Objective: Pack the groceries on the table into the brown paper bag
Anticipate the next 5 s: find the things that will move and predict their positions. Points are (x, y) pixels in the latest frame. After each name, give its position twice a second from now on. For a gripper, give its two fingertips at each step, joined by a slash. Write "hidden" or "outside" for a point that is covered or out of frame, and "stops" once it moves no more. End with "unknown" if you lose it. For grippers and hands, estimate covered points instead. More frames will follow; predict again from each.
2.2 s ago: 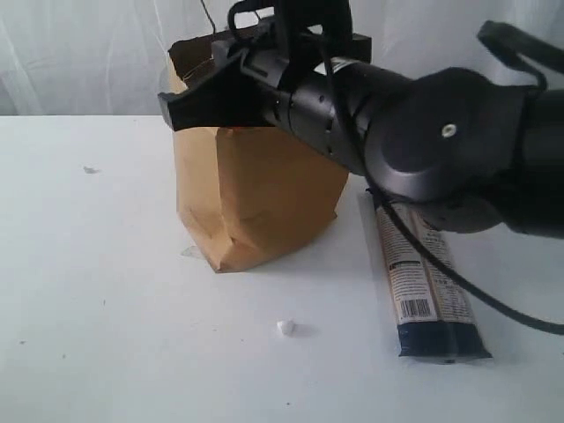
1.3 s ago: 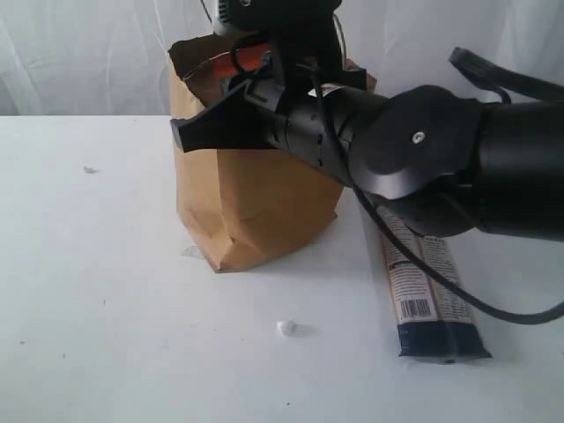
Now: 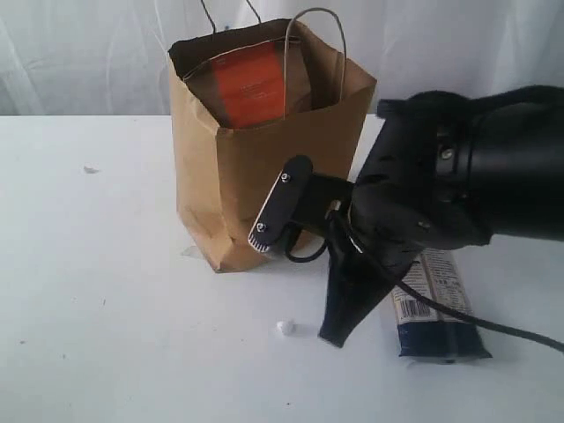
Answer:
robot's right gripper: (352, 276)/(355, 269) (324, 311)/(344, 283) (285, 330)/(307, 302) (270, 334)/(294, 310) (246, 340)/(258, 329) (90, 347)/(104, 327) (10, 324)/(30, 313) (48, 158)/(62, 141) (230, 58)/(238, 51) (231, 110)/(238, 106) (242, 119)/(260, 110)

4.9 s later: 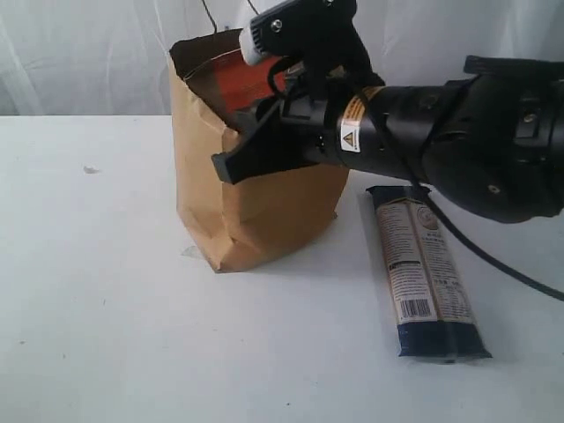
robot's right gripper: (235, 122)/(253, 112) (310, 109)/(331, 100) (495, 240)/(512, 223) (523, 243)/(534, 240) (444, 255)/(498, 247) (422, 226)/(492, 220) (418, 211)/(487, 205) (406, 182)/(481, 175) (401, 171)/(477, 179) (387, 207)/(457, 207) (378, 220)/(444, 220)

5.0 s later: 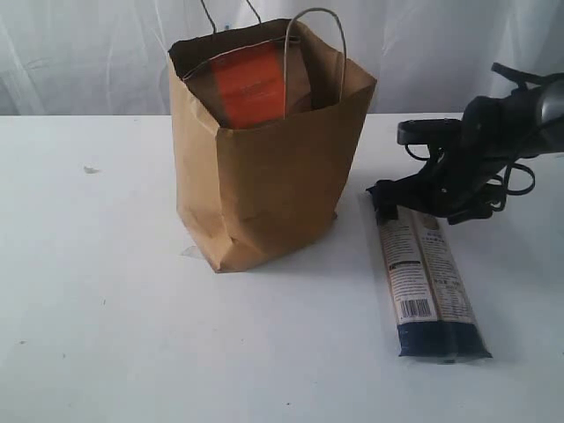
dark blue spaghetti packet: (425, 273) (426, 273) (432, 266) (462, 198) (520, 93) (525, 174) hidden hidden hidden (260, 0) (260, 11)
robot's right gripper: (378, 220)/(444, 220) (372, 226)/(436, 226) (391, 225)/(416, 224) (415, 159)/(440, 156) (538, 15)/outside (518, 132)/(554, 124) outside outside outside outside outside

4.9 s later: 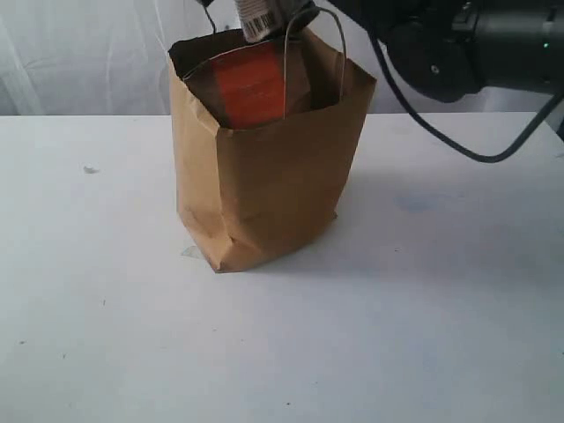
dark blue spaghetti packet: (263, 7) (248, 25) (254, 35) (253, 36) (251, 37) (244, 36) (236, 36) (226, 40) (214, 47) (210, 51) (209, 53)
robot's right gripper: outside outside outside outside outside outside outside (193, 11)/outside (177, 33)/(226, 11) (177, 34)/(227, 11) (171, 48)/(238, 18)

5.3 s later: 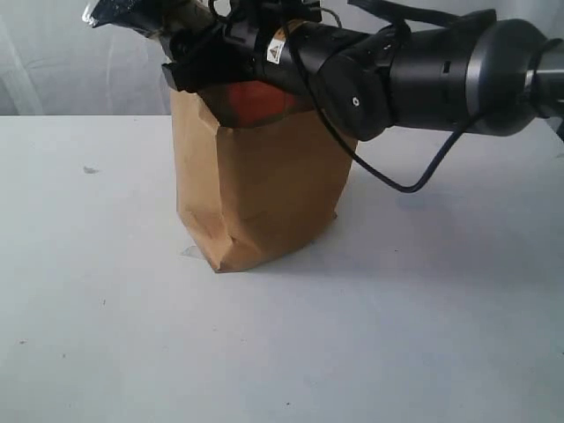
dark blue spaghetti packet: (208, 55) (213, 51) (214, 58) (209, 64) (201, 74) (194, 84) (198, 99) (204, 115) stops
robot's right gripper: (169, 39)/(237, 11) (176, 45)/(247, 23) (173, 52)/(254, 25) (183, 55)/(266, 28) (185, 44)/(271, 18) (222, 12)/outside (325, 16)/outside outside outside outside outside

